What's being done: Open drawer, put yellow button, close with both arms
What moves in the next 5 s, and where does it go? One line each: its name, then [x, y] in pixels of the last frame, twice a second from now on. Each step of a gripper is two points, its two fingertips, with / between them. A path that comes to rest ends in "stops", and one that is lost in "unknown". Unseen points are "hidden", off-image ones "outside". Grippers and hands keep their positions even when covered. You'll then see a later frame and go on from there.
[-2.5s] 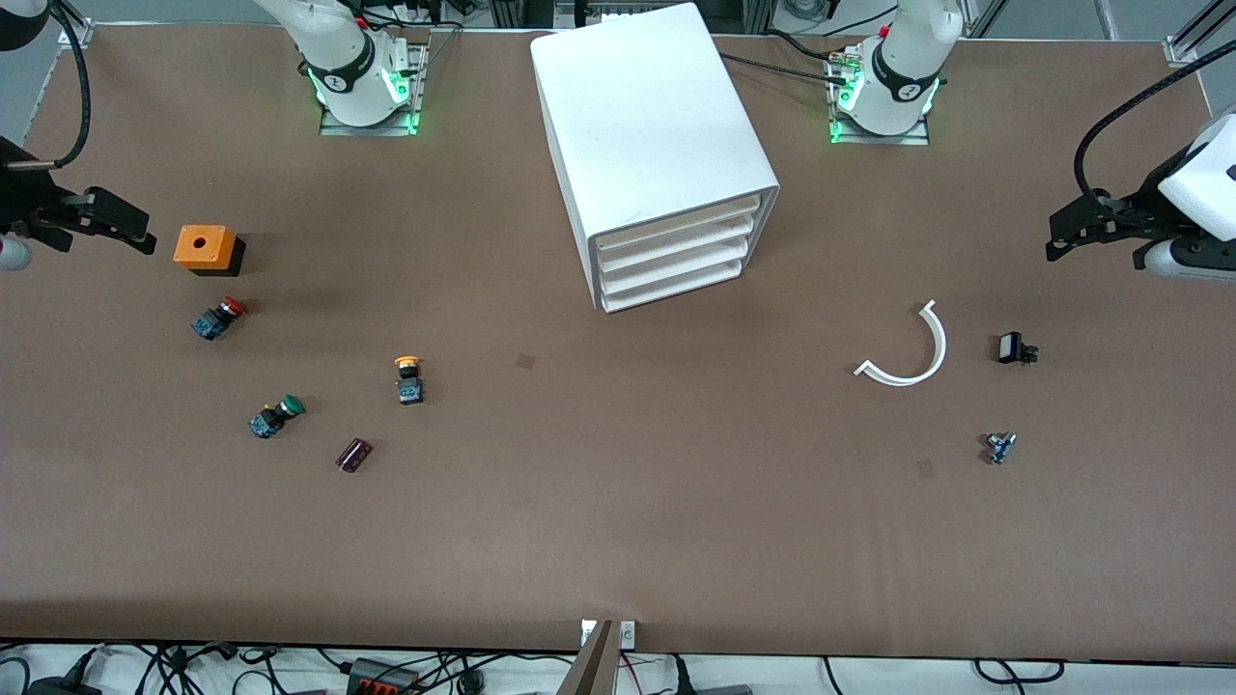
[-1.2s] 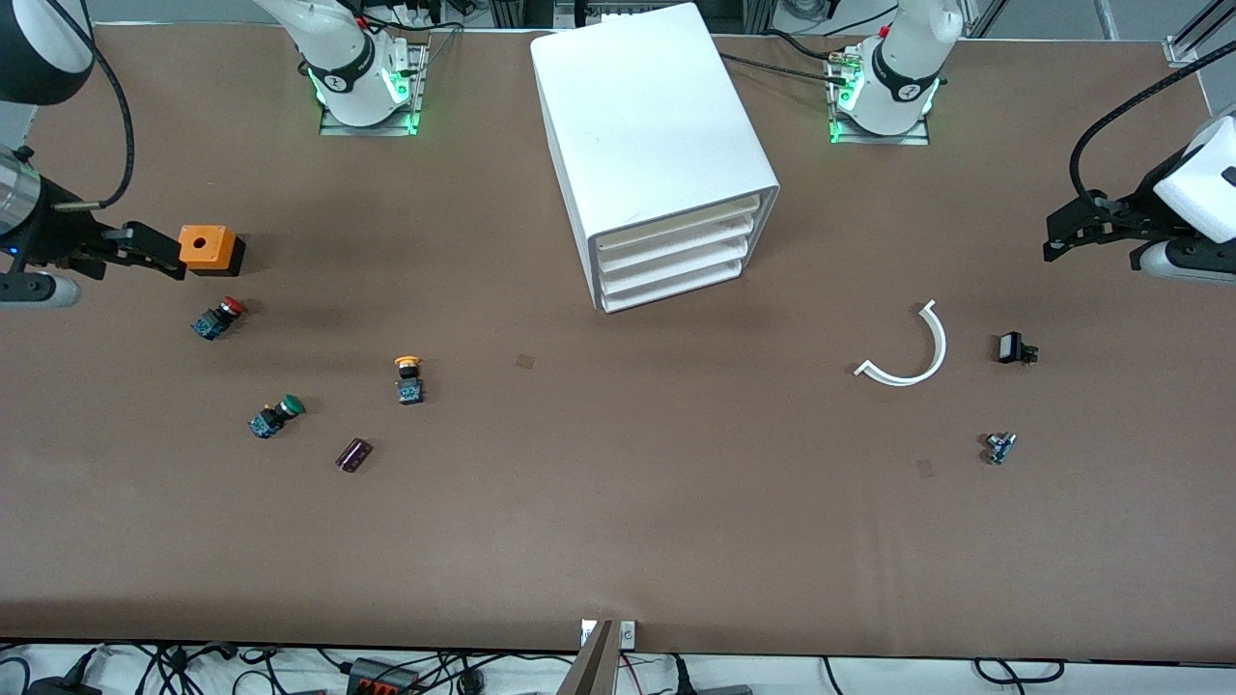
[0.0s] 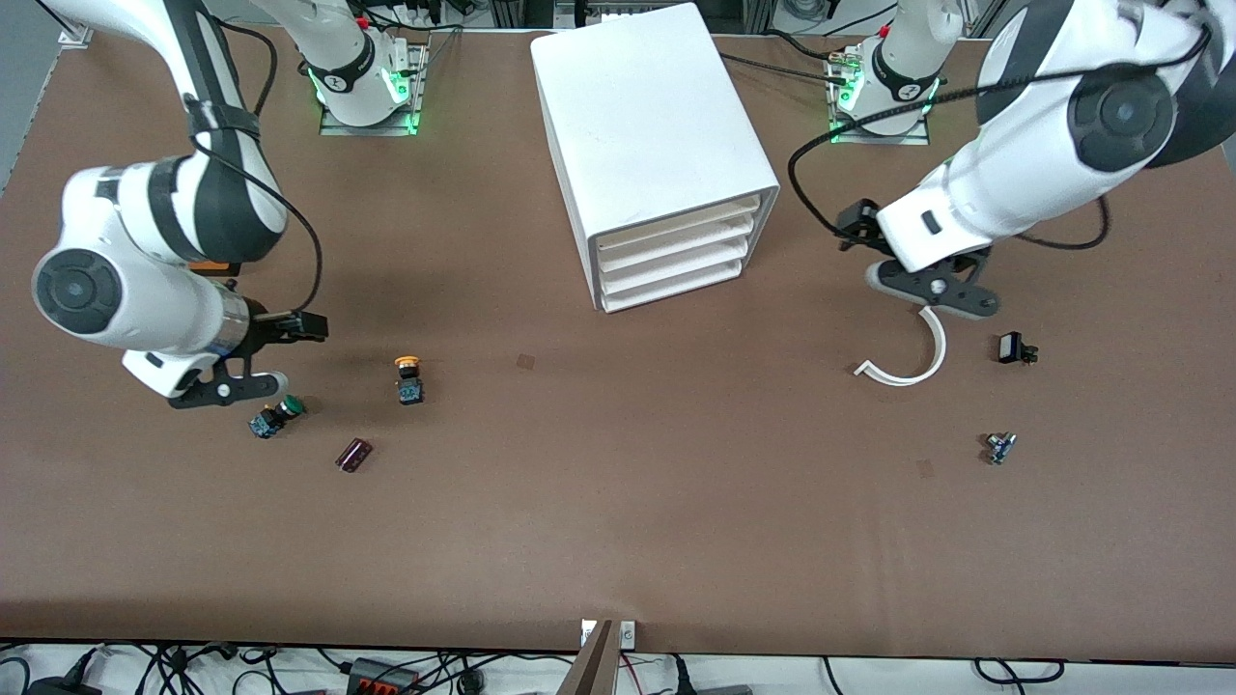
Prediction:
white drawer: [659, 151] [659, 151] [659, 151] [659, 151] [659, 151] [659, 151] [659, 151] [667, 181] [675, 213] [682, 239] [686, 245]
robot's left gripper: [844, 245]/[910, 266] [752, 243]/[805, 268] [709, 245]/[742, 281] [705, 249]/[719, 285] [715, 229]/[713, 256] [710, 211]/[706, 234] [700, 208]/[699, 212] [705, 219]/[704, 222] [715, 269]/[714, 272] [723, 298]/[723, 301] [729, 314]/[729, 329]
robot's right gripper: [255, 344]/[317, 336] [301, 370]/[359, 359] [353, 387]/[406, 373] [375, 387]/[425, 373] [380, 394]/[429, 378] [390, 393]/[425, 381] [396, 394]/[417, 387] [373, 405]/[397, 396] [387, 406]/[413, 395] [426, 394]/[454, 382] [478, 358]/[507, 347]

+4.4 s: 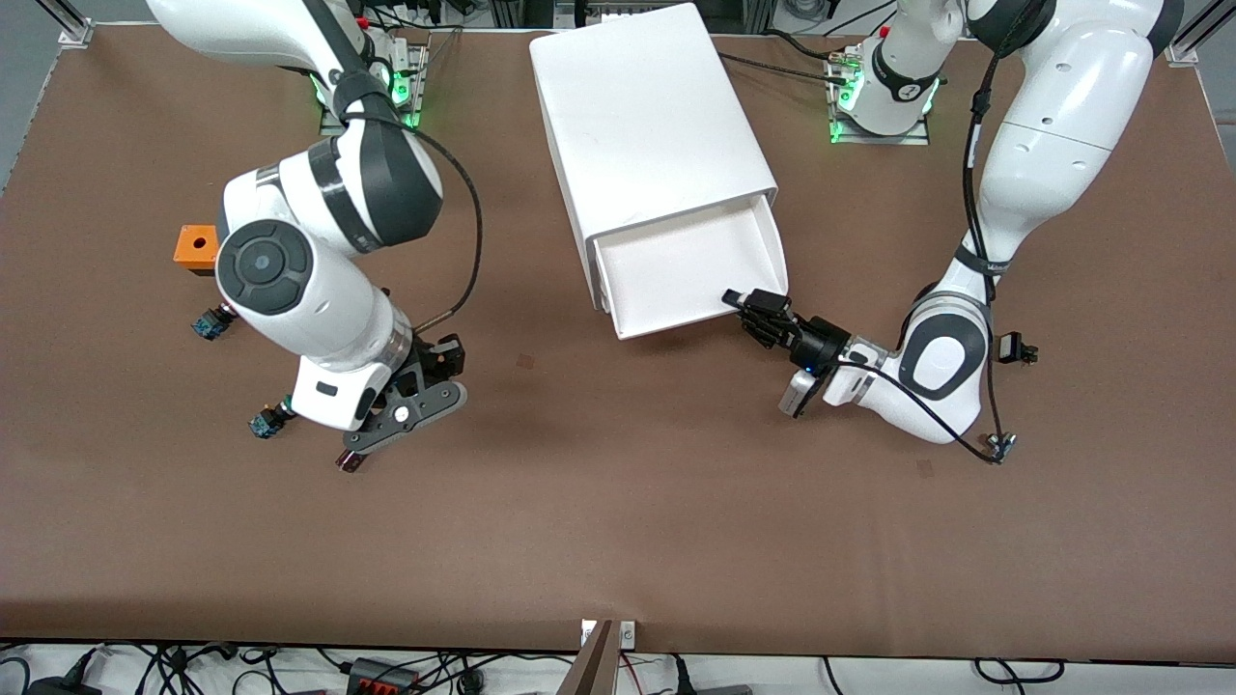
robot's left gripper: [722, 295]/[722, 298] [726, 310]/[726, 322] [748, 316]/[749, 337] [763, 307]/[771, 322] [785, 305]/[818, 312] [825, 325]/[879, 325] [855, 340]/[915, 340] [859, 346]/[920, 343] [860, 346]/[920, 344] [869, 349]/[932, 347] [821, 354]/[884, 346]
robot's right gripper: [417, 399]/[444, 386] [466, 365]/[495, 354] [521, 332]/[550, 323] [560, 310]/[589, 299] [614, 292]/[643, 281] [658, 282]/[686, 272] [671, 290]/[696, 280] [670, 299]/[694, 290] [664, 302]/[699, 291] [641, 294]/[704, 277] [522, 319]/[592, 314]

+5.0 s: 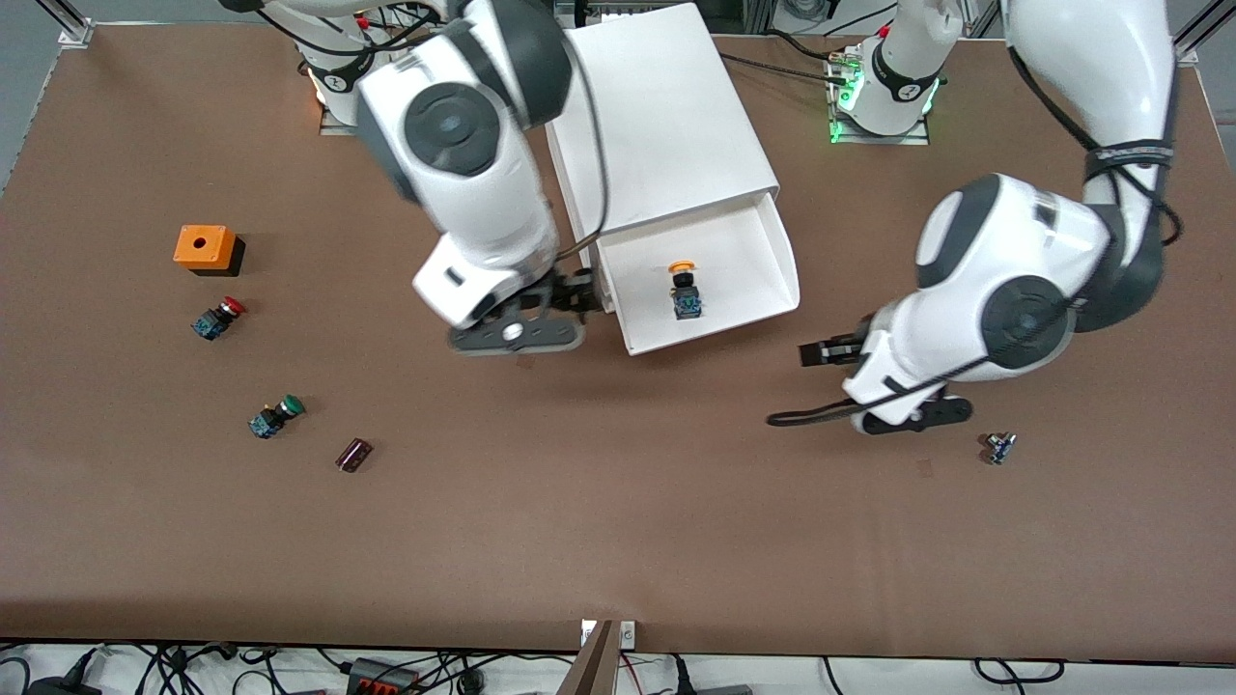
yellow button: [684, 291] [684, 291] [684, 291] [682, 288] [672, 255] hidden hidden hidden hidden hidden hidden
white drawer: [689, 253] [689, 253] [689, 253] [688, 249] [676, 217] [664, 174] [659, 153] stops
robot's left gripper: [813, 354]/[875, 345] [725, 361]/[785, 352] [705, 365]/[762, 356] [698, 353]/[755, 343] [681, 315]/[736, 304] [667, 275]/[722, 264] [656, 255]/[710, 244] [655, 252]/[709, 241] [716, 297]/[777, 293] [841, 324]/[913, 330] [1000, 275]/[1082, 290]
robot's right gripper: [509, 322]/[580, 318] [352, 366]/[423, 370] [217, 395]/[286, 403] [118, 366]/[190, 379] [41, 316]/[118, 326] [32, 298]/[112, 304] [46, 275]/[124, 281] [59, 252]/[136, 258] stops

